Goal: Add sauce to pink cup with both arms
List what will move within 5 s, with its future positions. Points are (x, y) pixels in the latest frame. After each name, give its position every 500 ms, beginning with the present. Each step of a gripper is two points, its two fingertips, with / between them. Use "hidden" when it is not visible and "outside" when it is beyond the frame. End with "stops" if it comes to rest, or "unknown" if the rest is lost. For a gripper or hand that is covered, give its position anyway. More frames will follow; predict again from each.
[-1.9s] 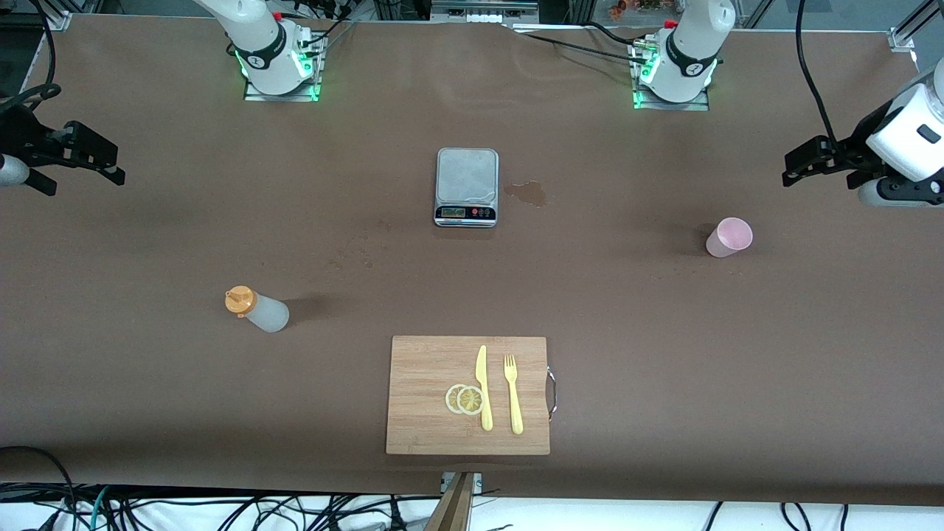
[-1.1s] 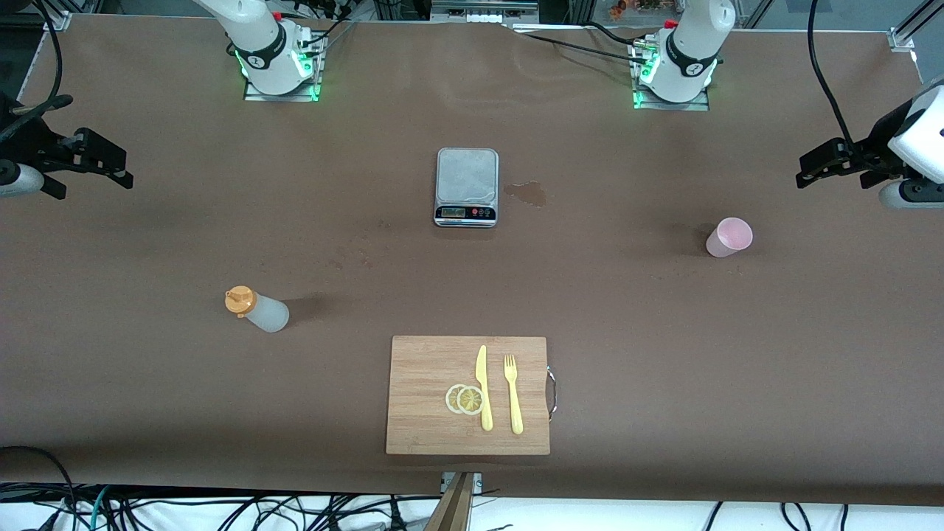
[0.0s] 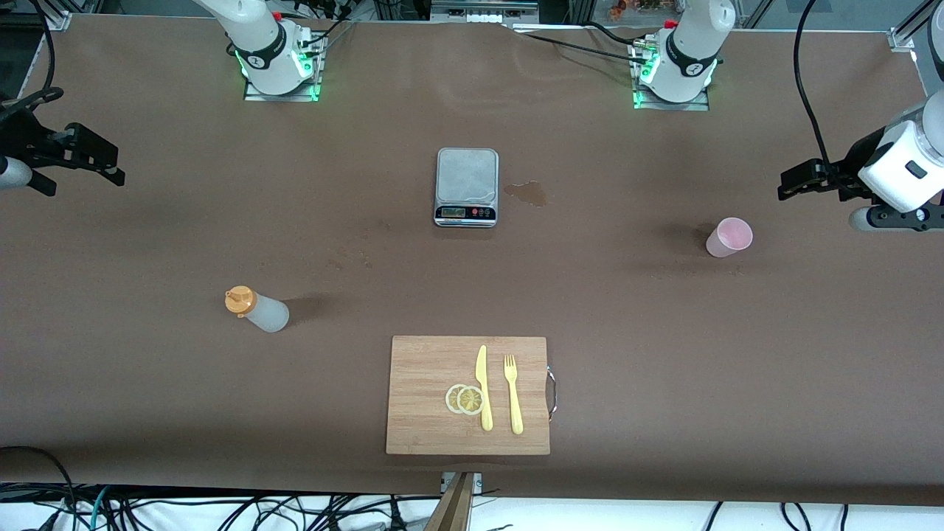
pink cup: (729, 237) (729, 237) (729, 237) (729, 237) (729, 237) (728, 237) (710, 233) (633, 214) (555, 196) (515, 186) hidden
robot's left gripper: (782, 194)/(838, 194) (774, 210)/(828, 210) (786, 227)/(834, 223) (769, 244)/(802, 242) (750, 239)/(776, 239) (740, 238)/(761, 239) (747, 236)/(747, 236) (744, 256)/(745, 256) (604, 213)/(605, 214) (490, 161)/(492, 162) (482, 165)/(488, 166)

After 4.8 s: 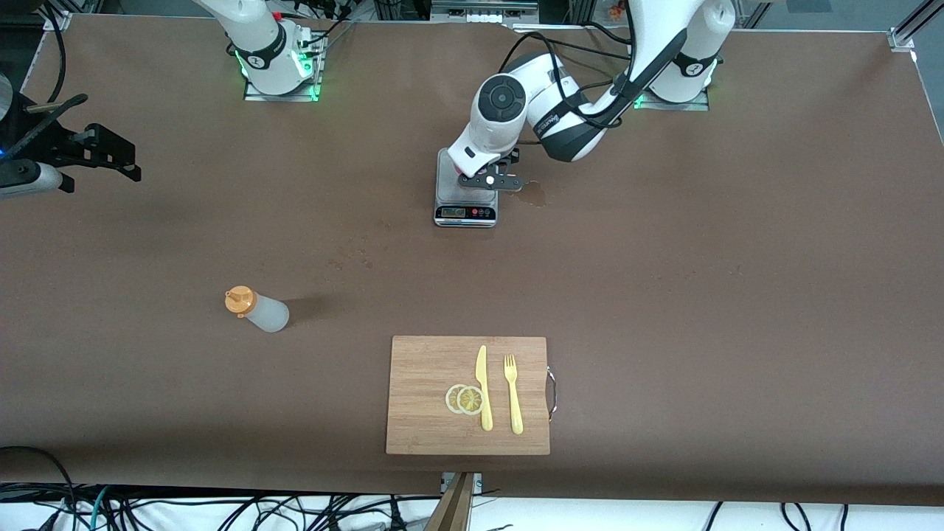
robot's left gripper: (485, 164)/(486, 164) (473, 170)/(497, 171) (503, 194)/(546, 190) (589, 260)/(632, 247) (667, 280)/(711, 262) (748, 243)/(800, 226) (786, 212)/(841, 199) (794, 217)/(850, 204) (772, 217)/(829, 207) (775, 223)/(831, 212) (780, 226)/(835, 214)
robot's right gripper: (74, 186)/(136, 176) (74, 186)/(136, 176) (63, 185)/(127, 174) (48, 183)/(112, 174) (52, 186)/(116, 174) (78, 204)/(132, 167) (118, 245)/(149, 196) (156, 287)/(169, 236) (196, 304)/(201, 259) (223, 307)/(227, 265) (217, 322)/(224, 279)

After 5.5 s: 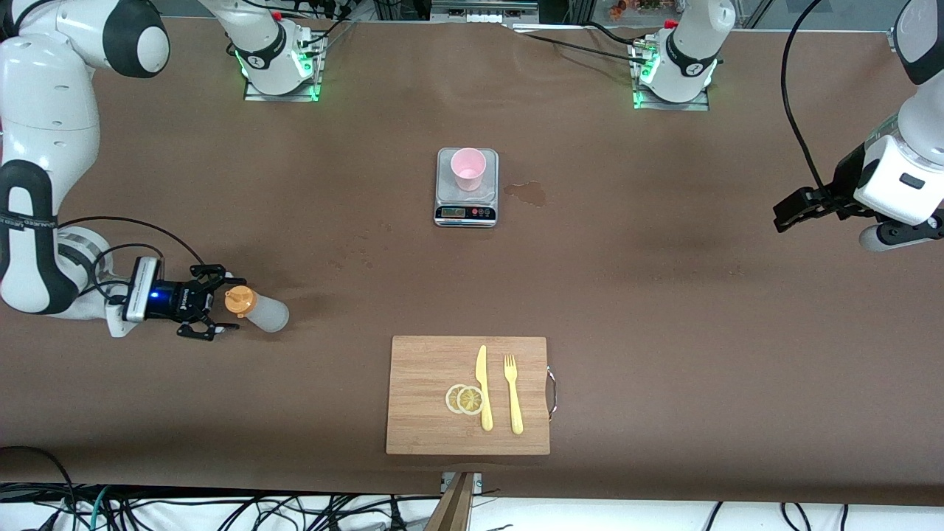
sauce bottle with orange cap: (258, 308) (261, 308) (264, 308) (252, 303) (250, 250) (294, 213) (340, 183) (372, 159) (390, 144) (400, 140) (405, 140)
robot's right gripper: (239, 325)/(246, 283) (269, 322)/(273, 282) (283, 313)/(285, 289) (277, 307)/(277, 292) (261, 263)/(262, 253) (306, 224)/(306, 214) (358, 194)/(358, 184) (392, 167)/(393, 157) (404, 156)/(405, 147) (409, 155)/(411, 146) (413, 154)/(415, 145)

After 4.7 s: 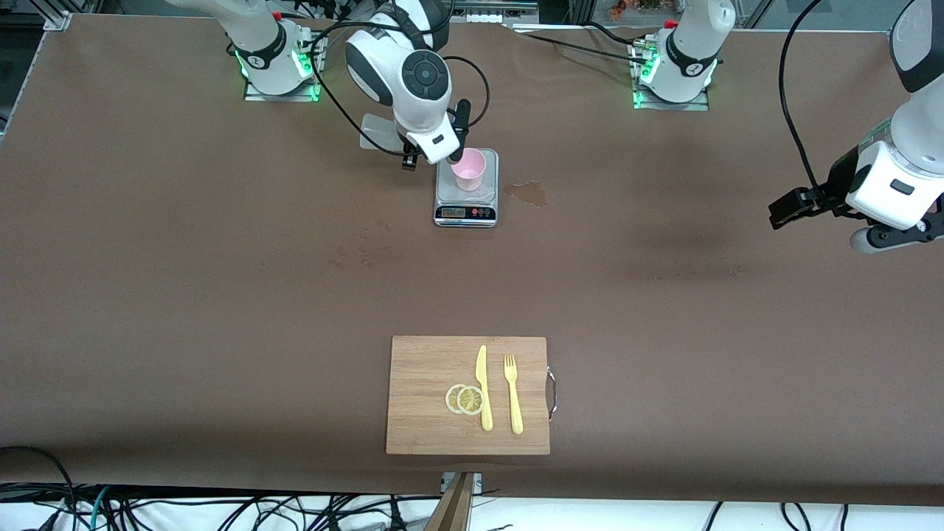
sauce bottle with orange cap: (403, 140) (407, 140) (409, 140) (404, 130) (399, 120) (357, 142) (314, 167) (242, 244) (247, 290) (285, 303) (296, 289)
robot's right gripper: (411, 154)/(412, 146) (414, 154)/(416, 145) (418, 154)/(420, 145) (420, 150)/(421, 141) (420, 141)/(422, 131) (409, 137)/(411, 126) (336, 179)/(338, 166) (269, 258)/(271, 245) (274, 295)/(274, 284) (310, 309)/(311, 298) (328, 305)/(328, 295)

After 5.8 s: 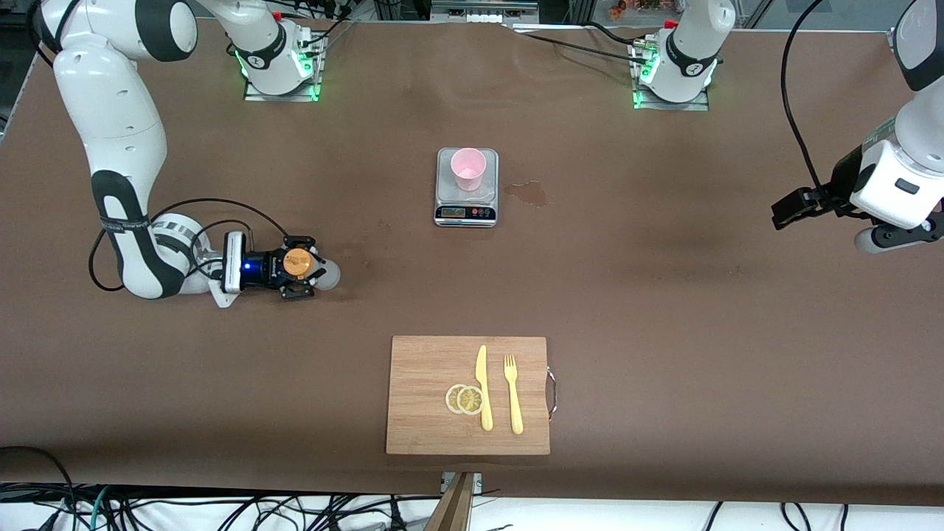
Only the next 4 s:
robot's left gripper: (778, 223)/(833, 210) (776, 223)/(831, 211) (776, 223)/(831, 211) (769, 224)/(825, 213) (726, 216)/(775, 208) (700, 199)/(751, 196) (749, 174)/(807, 167) (773, 174)/(832, 167) (785, 187)/(843, 179)
robot's right gripper: (331, 271)/(331, 262) (321, 281)/(322, 250) (300, 288)/(300, 247) (241, 287)/(243, 246) (162, 274)/(168, 226) (94, 244)/(117, 194) (58, 201)/(109, 164) (37, 167)/(104, 149) (34, 171)/(97, 154)

